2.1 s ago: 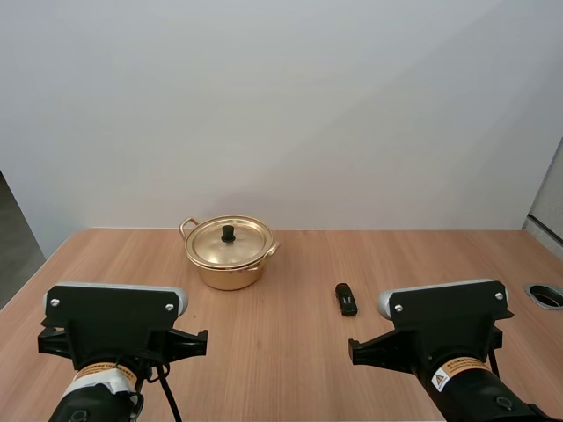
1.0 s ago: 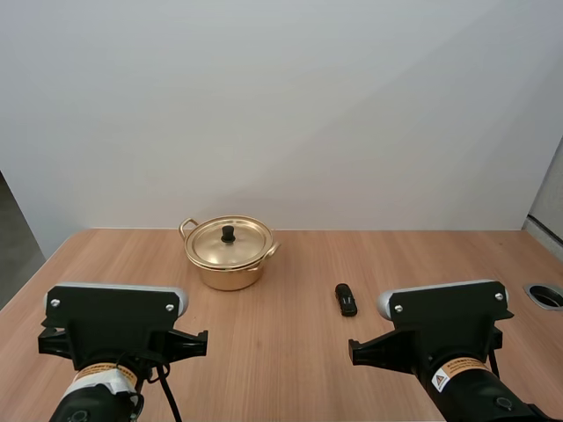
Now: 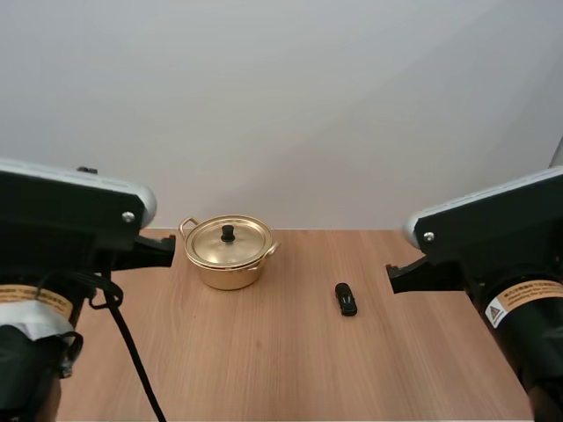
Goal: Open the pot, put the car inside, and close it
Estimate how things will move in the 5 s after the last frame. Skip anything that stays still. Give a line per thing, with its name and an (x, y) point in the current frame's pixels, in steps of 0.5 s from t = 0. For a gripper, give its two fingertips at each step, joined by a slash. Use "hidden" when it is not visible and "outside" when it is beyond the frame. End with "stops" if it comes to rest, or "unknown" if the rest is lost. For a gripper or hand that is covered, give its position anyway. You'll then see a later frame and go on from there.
gold lid with black knob: (229, 241) (229, 241) (229, 241) (229, 241) (229, 242) (218, 200) (206, 147) (193, 93) (194, 66) (197, 56) (200, 55)
black toy car: (346, 300) (346, 300) (346, 300) (346, 300) (346, 300) (346, 300) (346, 300) (346, 300) (346, 300) (346, 300) (343, 266)
robot's left gripper: (83, 175)/(83, 175) (116, 61)/(116, 61) (190, 133)/(233, 152) (213, 199)/(247, 206) (217, 236)/(246, 242) (217, 229)/(245, 235) (230, 199)/(242, 201) (182, 83)/(199, 82) (175, 38)/(196, 39) (178, 38)/(199, 39) (179, 38)/(200, 38)
robot's right gripper: (454, 208)/(454, 208) (428, 234)/(428, 234) (420, 244)/(420, 244) (424, 250)/(424, 250) (429, 253)/(429, 253) (433, 253)/(433, 253) (418, 267)/(418, 267) (358, 221)/(402, 213) (354, 264)/(389, 259) (336, 291)/(367, 284) (342, 296)/(358, 292)

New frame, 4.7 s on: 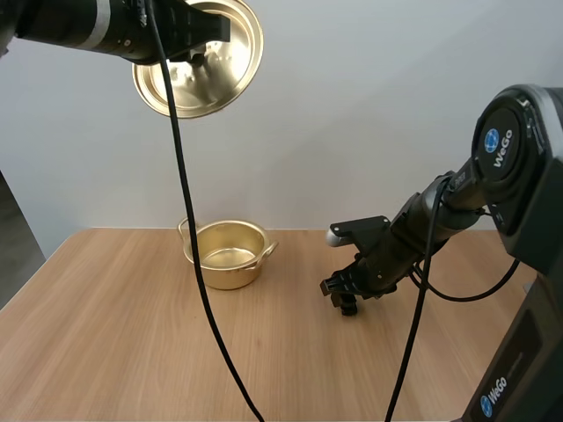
gold lid with black knob: (198, 56) (201, 54) (194, 58) (190, 69) (208, 160) (223, 234) (224, 237) (226, 240) stops
black toy car: (346, 300) (341, 244) (291, 253) (250, 260) (249, 261) (248, 262) hidden hidden hidden hidden hidden
robot's left gripper: (178, 39)/(199, 39) (182, 37)/(203, 37) (169, 35)/(190, 33) (172, 54)/(191, 53) (215, 164)/(228, 166) (223, 225)/(234, 227) (231, 231)/(242, 234) (223, 227)/(248, 235) (200, 173)/(236, 181) (139, 178)/(187, 187) (160, 227)/(212, 240)
robot's right gripper: (336, 302)/(365, 295) (335, 252)/(351, 248) (237, 228)/(251, 221) (247, 221)/(248, 221) (338, 178)/(338, 178) (390, 162)/(390, 162) (390, 162)/(390, 162) (390, 162)/(390, 162) (381, 193)/(381, 193) (359, 225)/(359, 225) (365, 268)/(365, 268)

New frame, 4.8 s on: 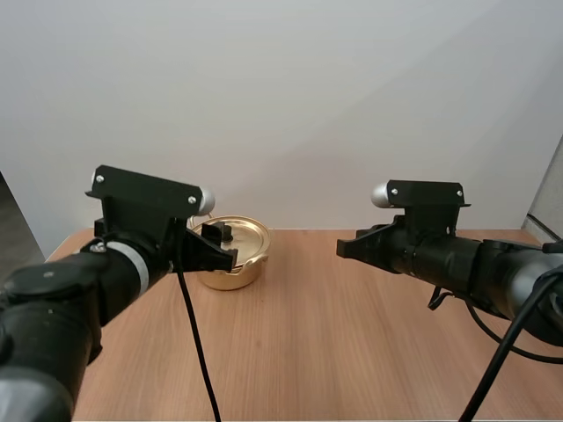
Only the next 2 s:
robot's left gripper: (170, 218)/(219, 229) (169, 264)/(219, 276) (205, 301)/(245, 339) (176, 279)/(220, 314) (153, 284)/(199, 314)
robot's right gripper: (363, 240)/(363, 240) (373, 298)/(373, 298) (377, 327)/(377, 327) (436, 278)/(436, 278) (379, 288)/(379, 288)

